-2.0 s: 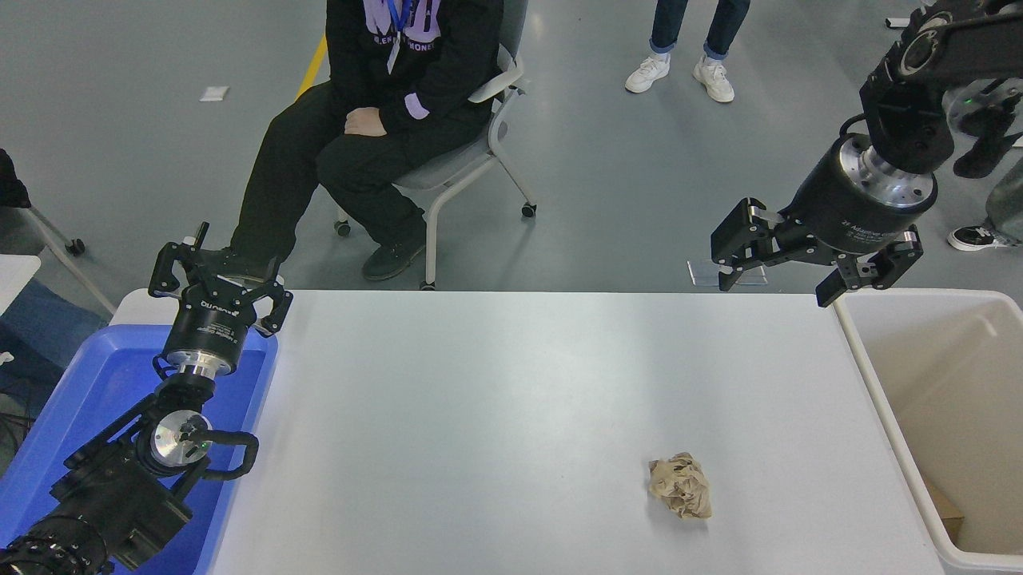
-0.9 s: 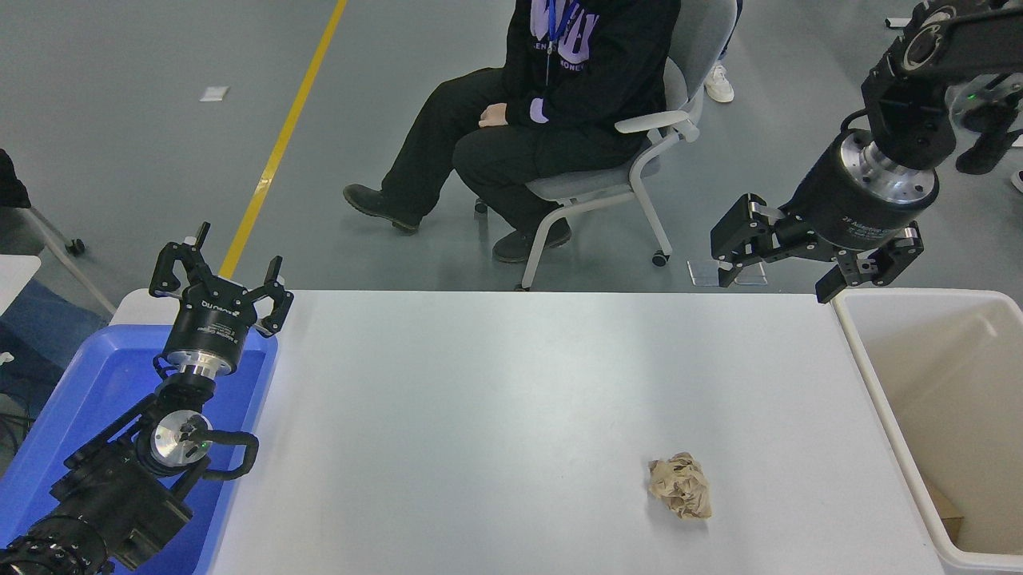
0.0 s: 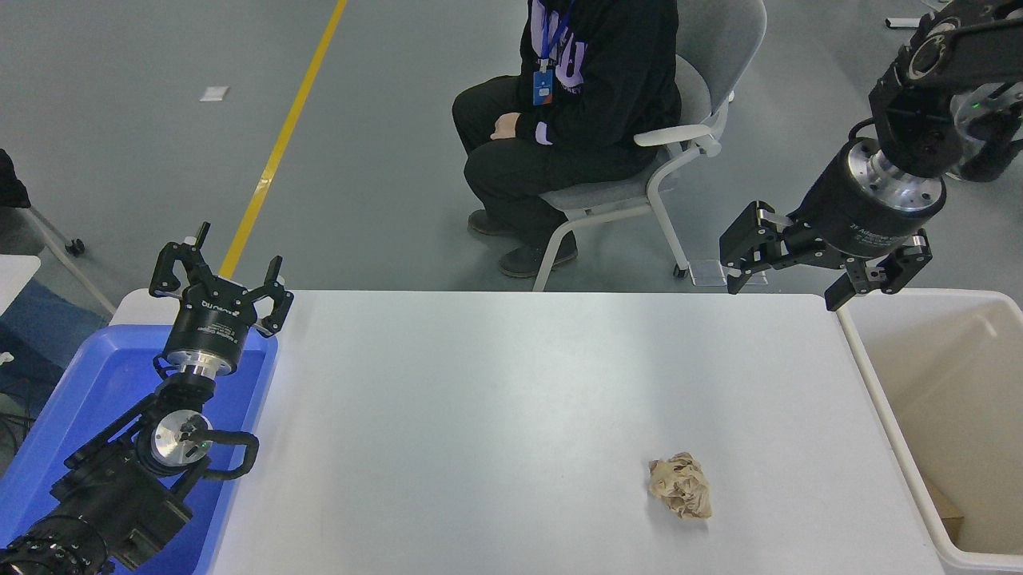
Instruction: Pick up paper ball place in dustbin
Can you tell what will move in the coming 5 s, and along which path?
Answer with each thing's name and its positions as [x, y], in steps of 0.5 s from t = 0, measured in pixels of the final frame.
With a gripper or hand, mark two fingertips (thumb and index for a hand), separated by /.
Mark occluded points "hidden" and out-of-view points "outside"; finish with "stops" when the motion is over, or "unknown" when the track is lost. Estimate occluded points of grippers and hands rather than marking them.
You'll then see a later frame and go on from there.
crumpled brown paper ball: [681, 486] [681, 486] [681, 486] [682, 485] [690, 484] [696, 485] stops
human hand on the left: outside outside outside outside outside outside [786, 188]/[766, 188] [787, 202]/[756, 188] [801, 219]/[767, 196] [817, 219]/[783, 200] [823, 221]/[794, 201]
human hand on the right: [500, 120]/[492, 134] [481, 120]/[472, 134] [577, 134]/[566, 147] [664, 174]/[653, 188] [738, 211]/[723, 226] [779, 232]/[763, 247] [782, 240]/[774, 255] [779, 242]/[776, 258] [785, 244]/[783, 259] [795, 239]/[792, 249] [805, 233]/[802, 241]
robot's right gripper: [738, 290]/[828, 306] [726, 339]/[813, 355] [694, 413]/[770, 422] [633, 471]/[702, 474] [642, 467]/[708, 469] [673, 475]/[740, 474] [675, 474]/[741, 475] [680, 480]/[737, 482] [689, 483]/[722, 486] [697, 482]/[716, 484] [710, 486]/[710, 486]

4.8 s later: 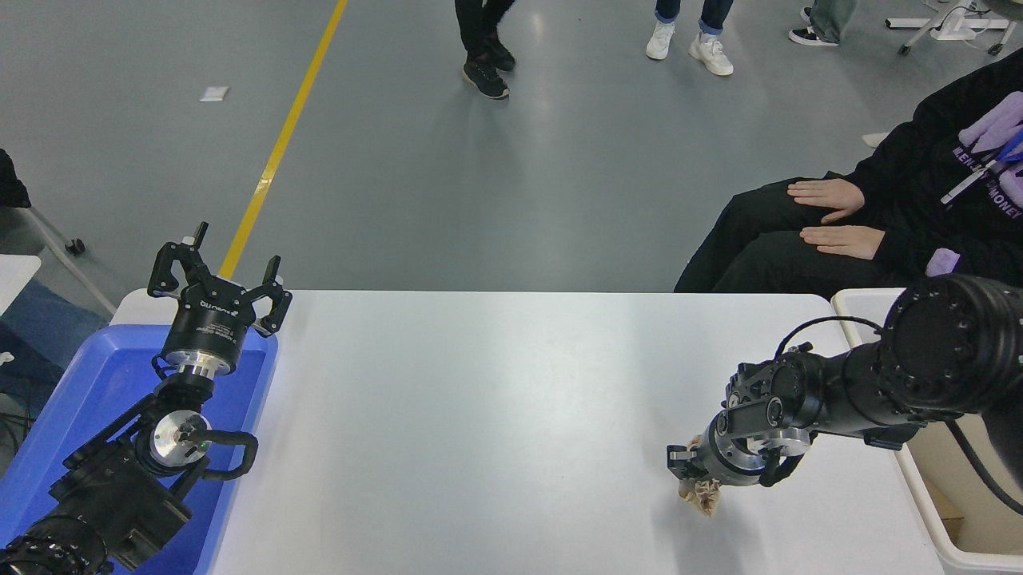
crumpled brown paper ball: [700, 482] [706, 485] [716, 475] [762, 391] [799, 318] [812, 299] [892, 302] [995, 339] hidden [1002, 390] [999, 387]
human hand on the right: [804, 230]/[801, 238] [806, 238]/[803, 246] [815, 241]/[816, 253] outside outside outside [818, 249]/[814, 259] stops
robot's right gripper: [709, 485]/[709, 485] [715, 487]/[715, 487] [720, 483]/[720, 483] [769, 366]/[769, 366] [801, 314]/[801, 314] [808, 296]/[808, 296] [867, 294]/[867, 294] [1016, 333]/[1016, 333] outside outside [1011, 395]/[1011, 395]

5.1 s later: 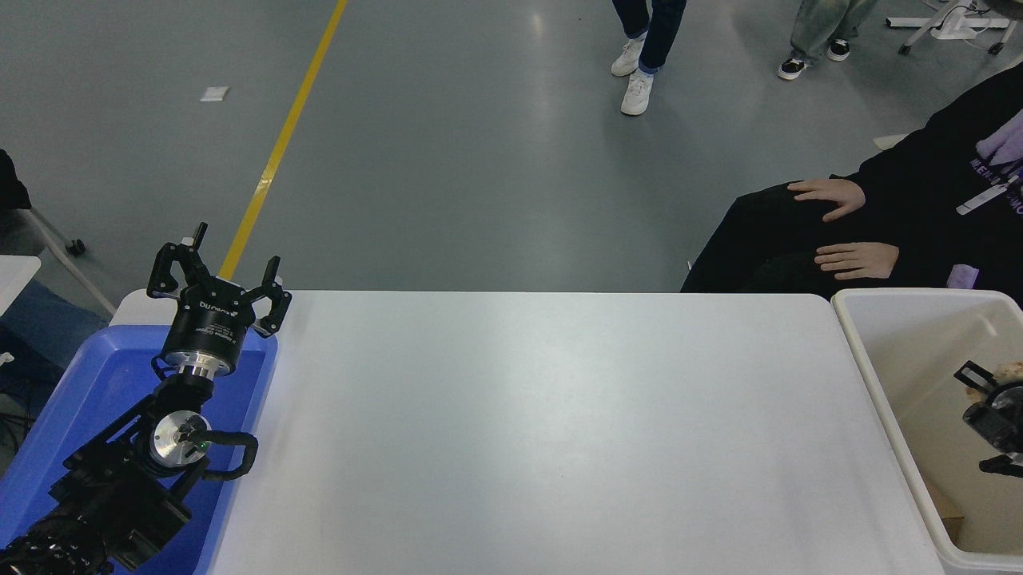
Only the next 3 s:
human hand on the left: [823, 219]/[794, 198] [823, 219]/[794, 198] [823, 219]/[794, 198] [823, 219]/[794, 197] [824, 220]/[794, 197] [821, 222]/[790, 201] [804, 222]/[770, 206]
robot's right gripper: [1011, 397]/[1011, 397] [1006, 400]/[1017, 408] [997, 378]/outside [991, 374]/outside [960, 358]/outside [850, 357]/[928, 393] [730, 291]/[813, 309]

